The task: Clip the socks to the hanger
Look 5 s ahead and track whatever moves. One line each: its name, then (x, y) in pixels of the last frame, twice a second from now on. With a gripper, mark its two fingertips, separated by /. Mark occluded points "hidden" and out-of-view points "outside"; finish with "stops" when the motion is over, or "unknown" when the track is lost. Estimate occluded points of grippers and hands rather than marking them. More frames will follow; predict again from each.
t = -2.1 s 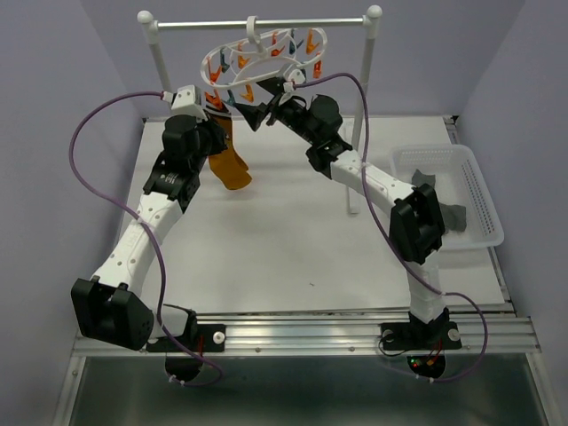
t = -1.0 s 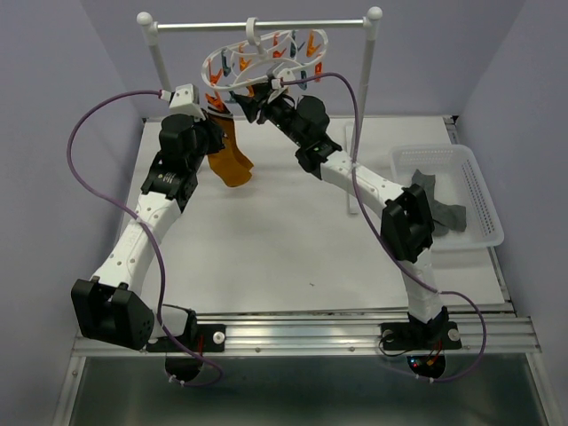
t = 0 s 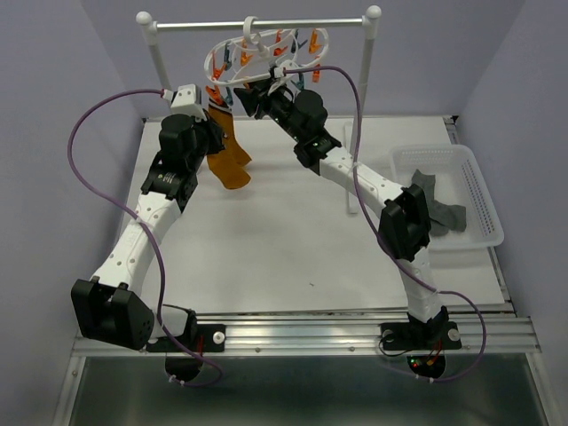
white drying rack: (258, 109) (259, 110) (263, 113) (270, 117) stops
white oval clip hanger: (266, 59) (269, 57) (279, 60) (295, 66) stops
mustard sock with striped cuff: (230, 132) (230, 133) (235, 135) (241, 139) (258, 142) (259, 146) stops
mustard sock with striped cuff: (227, 154) (234, 156) (238, 156) (241, 153) (246, 148) (248, 145) stops
robot's left gripper: (220, 128)/(220, 128) (227, 131)/(227, 131) (231, 130)/(231, 130) (235, 126)/(235, 126) (244, 115)/(244, 115) (248, 114)/(248, 114) (247, 110)/(247, 110) stops
robot's right gripper: (234, 88)/(243, 83) (237, 87)/(245, 83) (238, 105)/(257, 95) (265, 110)/(286, 99) (267, 122)/(286, 102) (257, 133)/(271, 108) (279, 160)/(297, 137) (310, 145)/(336, 129) (304, 136)/(328, 113) (291, 117)/(315, 96) (294, 107)/(320, 85)

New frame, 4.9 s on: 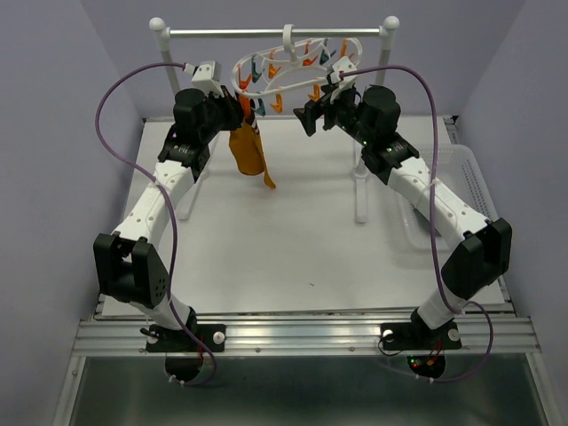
mustard sock with striped cuff: (247, 143) (246, 143) (246, 143) (246, 143) (244, 142) (250, 152) (267, 177) (288, 178) (309, 160) (308, 154) (306, 151)
robot's left gripper: (246, 106)/(246, 106) (245, 104)/(245, 104) (245, 104)/(245, 104) (245, 106)/(245, 106) (244, 106)/(244, 106) (232, 129)/(232, 129) (253, 152)/(253, 152) (294, 158)/(294, 158) (307, 130)/(307, 130) (311, 130)/(311, 130) (312, 123)/(312, 123)
robot's right gripper: (294, 108)/(320, 87) (294, 103)/(319, 81) (298, 98)/(316, 83) (304, 91)/(315, 84) (306, 89)/(314, 84) (305, 89)/(312, 85) (307, 89)/(313, 88) (305, 93)/(311, 92) (308, 92)/(315, 91) (313, 90)/(319, 89) (316, 89)/(322, 88)

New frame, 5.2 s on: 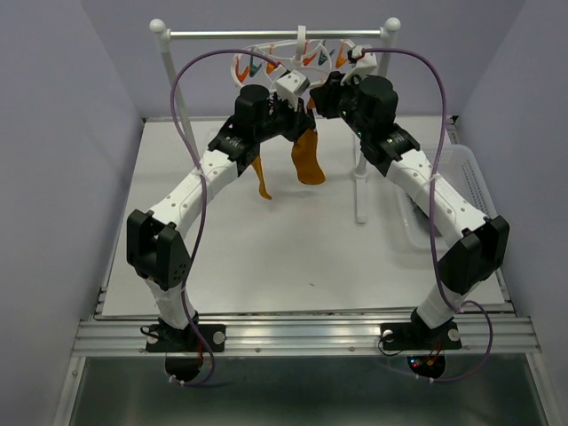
mustard sock with striped cuff: (255, 151) (256, 149) (257, 146) (255, 143) (255, 144) (257, 141) (258, 136) (258, 144) (260, 142) (257, 142) (261, 134)
mustard sock with striped cuff: (307, 149) (310, 149) (313, 149) (315, 139) (314, 138) (313, 135) (317, 133) (320, 141) (317, 139) (318, 141) (311, 149)
robot's left gripper: (314, 121)/(314, 121) (315, 120)/(315, 120) (317, 115)/(317, 115) (317, 109)/(317, 109) (315, 103)/(315, 103) (311, 105)/(311, 105) (308, 112)/(308, 112) (289, 113)/(302, 117) (268, 115)/(298, 124) (268, 104)/(286, 105) (232, 73)/(243, 69)
robot's right gripper: (314, 90)/(321, 89) (316, 89)/(323, 88) (316, 89)/(323, 89) (316, 89)/(322, 88) (315, 88)/(322, 88) (311, 97)/(329, 96) (306, 105)/(336, 103) (300, 142)/(326, 128) (328, 144)/(358, 134) (369, 130)/(402, 130) (356, 139)/(387, 134)

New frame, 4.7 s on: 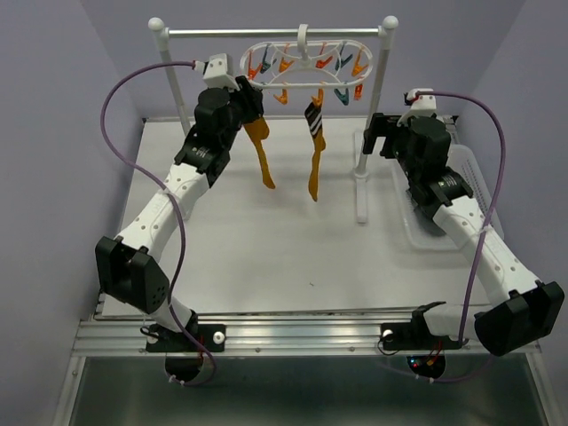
white drying rack: (273, 119) (272, 119) (272, 119) (272, 119) (272, 119) (271, 119) (262, 118) (244, 123) stops
white oval clip hanger: (306, 67) (307, 69) (310, 71) (305, 69) (301, 69) (303, 69) (288, 71) (261, 78) (263, 80) (265, 74) (262, 68)
mustard sock with striped cuff: (259, 141) (262, 130) (266, 130) (258, 133) (254, 134) (258, 130) (248, 120) (225, 116) (231, 113) (235, 106) (240, 92)
mustard sock with striped cuff: (316, 149) (308, 149) (309, 147) (309, 144) (308, 143) (307, 143) (288, 143) (252, 153) (257, 140) (243, 135) (246, 129)
robot's left gripper: (247, 95)/(261, 93) (236, 64)/(247, 60) (230, 66)/(249, 61) (218, 79)/(249, 73) (230, 101)/(259, 98) (230, 101)/(259, 98) (228, 105)/(258, 101) (216, 113)/(246, 106) (218, 110)/(247, 101) (208, 94)/(239, 84) (205, 91)/(235, 80)
robot's right gripper: (367, 130)/(400, 129) (347, 141)/(376, 133) (348, 128)/(378, 117) (367, 100)/(402, 98) (332, 108)/(361, 92) (327, 105)/(335, 98) (303, 114)/(308, 107) (257, 134)/(263, 127) (249, 148)/(261, 132) (266, 165)/(285, 143) (289, 164)/(312, 142)

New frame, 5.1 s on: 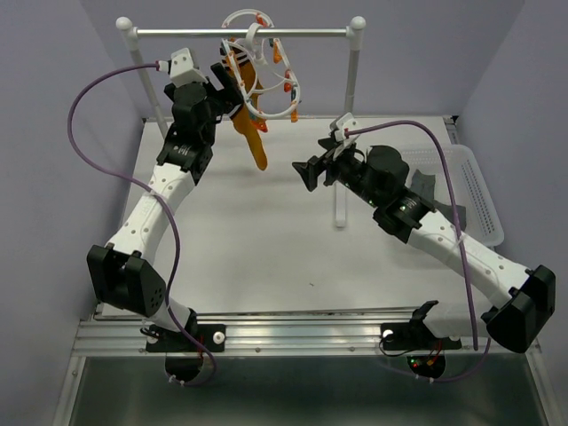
white oval clip hanger: (261, 67) (260, 75) (260, 82) (259, 81) (258, 79) (257, 77) (256, 76) (255, 76) (254, 76) (252, 78) (251, 79)
mustard sock with striped cuff: (241, 89) (252, 98) (264, 106) (274, 103) (282, 109) (289, 115) (294, 118) (298, 118) (302, 119) (303, 120) (298, 113)
mustard sock with striped cuff: (248, 127) (258, 134) (263, 139) (229, 131) (237, 130) (244, 128) (247, 126) (248, 125) (246, 123) (236, 118) (238, 116)
robot's left gripper: (201, 91)/(232, 79) (179, 86)/(210, 71) (171, 89)/(203, 73) (159, 106)/(191, 89) (160, 123)/(192, 107) (185, 118)/(217, 109) (188, 108)/(219, 98) (178, 107)/(209, 93) (179, 108)/(211, 94) (173, 121)/(205, 108) (187, 125)/(219, 118)
robot's right gripper: (294, 160)/(319, 140) (297, 144)/(315, 131) (279, 126)/(289, 115) (251, 122)/(256, 111) (227, 123)/(231, 113) (235, 137)/(243, 122) (264, 132)/(277, 118) (308, 124)/(325, 114) (317, 126)/(336, 115) (315, 136)/(345, 117) (302, 140)/(329, 120)

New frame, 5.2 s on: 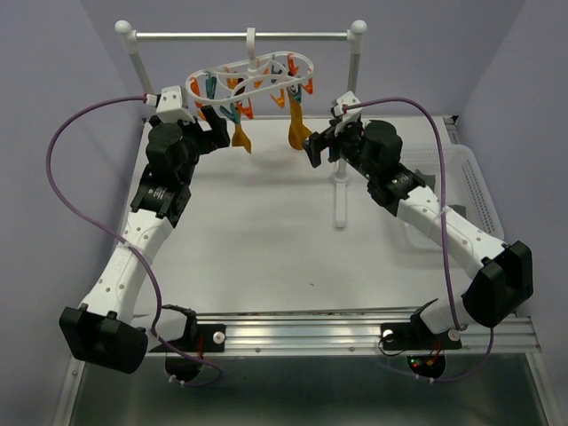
mustard sock with striped cuff: (296, 111) (280, 110) (292, 115) (294, 116) (293, 118) (292, 116) (290, 114) (288, 113) (284, 113) (292, 116) (290, 115)
mustard sock with striped cuff: (239, 115) (230, 126) (239, 122) (240, 125) (241, 124) (240, 122) stops
gray sock: (443, 214) (443, 214) (443, 214) (443, 214) (443, 212) (444, 208) (445, 205) (439, 198) (435, 197) (432, 204) (432, 208)
robot's left gripper: (191, 125)/(224, 120) (193, 120)/(226, 118) (187, 123)/(220, 116) (183, 137)/(216, 131) (186, 155)/(219, 153) (200, 171)/(230, 171) (201, 168)/(231, 167) (212, 167)/(241, 168) (217, 159)/(245, 162) stops
robot's right gripper: (302, 140)/(329, 121) (308, 139)/(336, 122) (311, 139)/(341, 123) (338, 135)/(369, 127) (423, 147)/(452, 160) (412, 187)/(435, 199) (429, 185)/(431, 187) (438, 168)/(442, 170) (430, 180)/(439, 184) (433, 186)/(445, 191) (437, 220)/(450, 231)

